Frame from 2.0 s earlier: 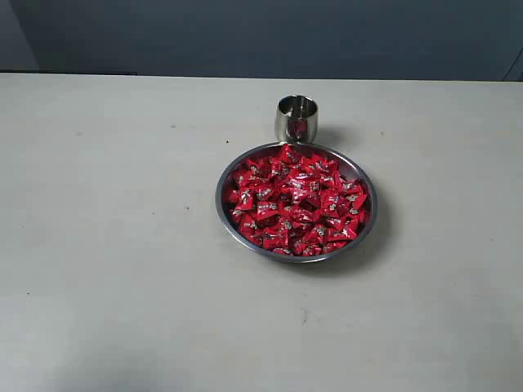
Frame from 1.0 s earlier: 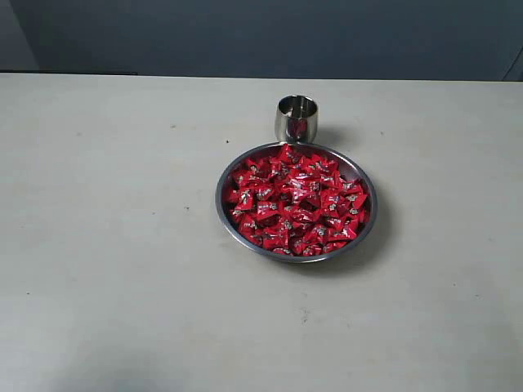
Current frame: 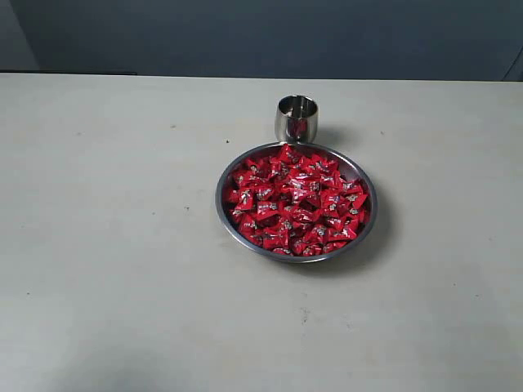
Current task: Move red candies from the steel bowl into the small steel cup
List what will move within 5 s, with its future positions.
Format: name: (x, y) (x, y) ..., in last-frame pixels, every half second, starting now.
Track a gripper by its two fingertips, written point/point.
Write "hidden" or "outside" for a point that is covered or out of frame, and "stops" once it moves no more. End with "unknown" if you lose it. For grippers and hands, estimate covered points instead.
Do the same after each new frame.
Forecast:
red wrapped candy: (330, 200) (330, 200) (330, 200) (330, 200) (330, 200) (329, 200) (326, 195) (326, 142) (304, 96) (299, 109) (296, 111)
robot's right gripper: outside outside outside (461, 163)/(474, 164) (330, 176)/(360, 173) (310, 203)/(336, 199) (326, 203)/(326, 203) (326, 135)/(326, 135) (299, 74)/(299, 74) (296, 94)/(300, 93) (290, 79)/(310, 75)

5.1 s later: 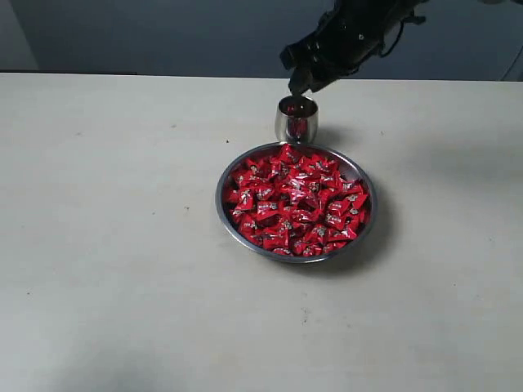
red wrapped candy: (298, 189) (297, 189) (299, 172) (302, 140) (305, 104) (305, 85) (298, 95) (292, 104) stops
robot's right gripper: (289, 91)/(309, 87) (281, 193)/(300, 188) (299, 181)/(299, 180) (342, 81)/(342, 81) (317, 67)/(318, 67) (308, 85)/(308, 85) (298, 89)/(316, 90) (296, 64)/(315, 65) (292, 67)/(309, 69) (296, 60)/(296, 60) (306, 50)/(306, 50)

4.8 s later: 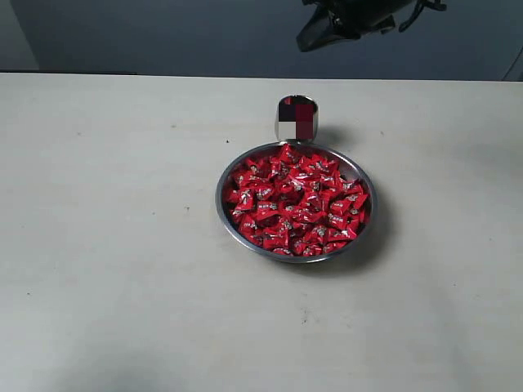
red wrapped candy: (311, 198) (311, 198) (311, 198) (310, 199) (297, 184) (301, 107) (303, 104) (303, 112) stops
robot's right gripper: (298, 45)/(298, 45) (326, 60)/(326, 60) (358, 131)/(358, 131) (316, 184)/(336, 181) (301, 194)/(304, 193) (293, 101)/(293, 101) (291, 90)/(291, 90) (285, 83)/(294, 82) (351, 127)/(351, 127) (396, 154)/(397, 154) (415, 169)/(415, 169)

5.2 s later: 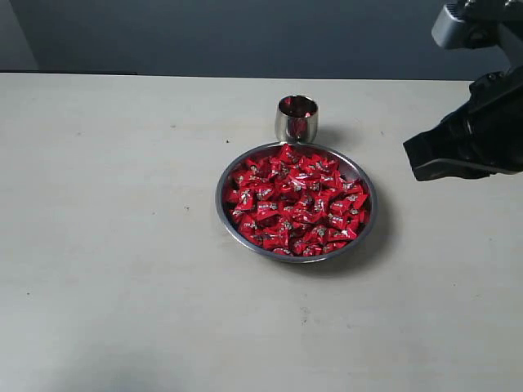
red wrapped candy: (315, 234) (315, 234) (315, 234) (315, 234) (315, 234) (315, 234) (311, 234) (306, 225) (328, 163) (310, 94) (301, 95)
robot's right gripper: (416, 171)/(417, 171) (417, 172)/(417, 172) (416, 166)/(416, 166) (411, 135)/(411, 135) (361, 170)/(361, 170) (323, 212)/(346, 209) (301, 238)/(322, 231) (313, 236)/(313, 235) (329, 168)/(329, 168) (311, 91)/(311, 90) (289, 104)/(303, 101)

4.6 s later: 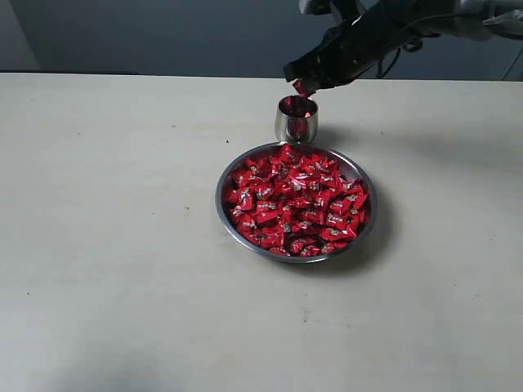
red wrapped candy: (303, 88) (300, 96) (297, 105) (297, 105) (297, 105) (297, 105) (297, 105) (297, 105) hidden hidden hidden
red wrapped candy: (285, 187) (285, 187) (285, 187) (283, 184) (279, 179) (319, 80) (303, 106) (300, 113) hidden hidden hidden
red wrapped candy: (300, 203) (300, 203) (300, 203) (300, 203) (300, 203) (300, 201) (300, 201) (300, 201) (299, 202) (298, 191) (298, 135)
robot's right gripper: (303, 89)/(304, 89) (291, 101)/(305, 98) (297, 168)/(313, 166) (275, 180)/(290, 175) (281, 188)/(289, 186) (311, 82)/(320, 81) (293, 101)/(307, 101) (286, 81)/(307, 80) (294, 162)/(316, 158) (293, 210)/(308, 202) (302, 150)/(302, 149)

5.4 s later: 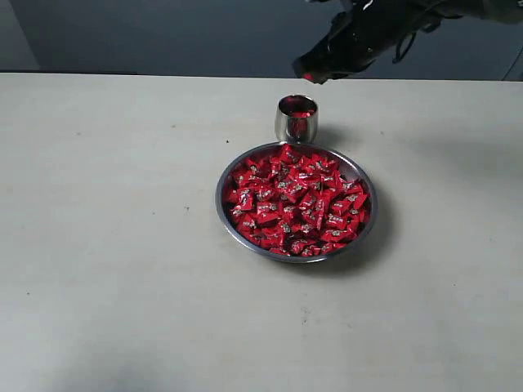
red wrapped candy: (309, 76) (303, 93) (297, 109) stops
robot's right gripper: (312, 78)/(312, 78) (292, 104)/(313, 97) (339, 110)/(340, 110) (373, 135)/(373, 135) (379, 147)/(379, 147) (379, 156)/(379, 156) (367, 167)/(368, 167) (320, 187)/(344, 181) (294, 176)/(315, 171) (287, 190)/(304, 188) (291, 172)/(291, 172)

